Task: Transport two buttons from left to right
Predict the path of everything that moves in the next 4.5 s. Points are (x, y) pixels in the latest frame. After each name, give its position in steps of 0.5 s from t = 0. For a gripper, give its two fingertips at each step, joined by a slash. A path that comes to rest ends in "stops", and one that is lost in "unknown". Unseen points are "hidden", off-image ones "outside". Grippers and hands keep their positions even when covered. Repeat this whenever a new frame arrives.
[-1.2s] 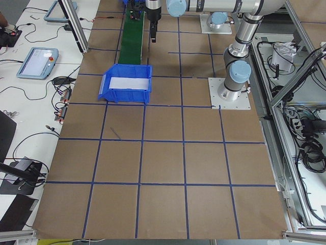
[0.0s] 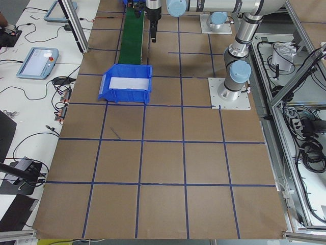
robot's right gripper: (132, 5)/(132, 3) outside outside outside outside outside outside outside outside outside

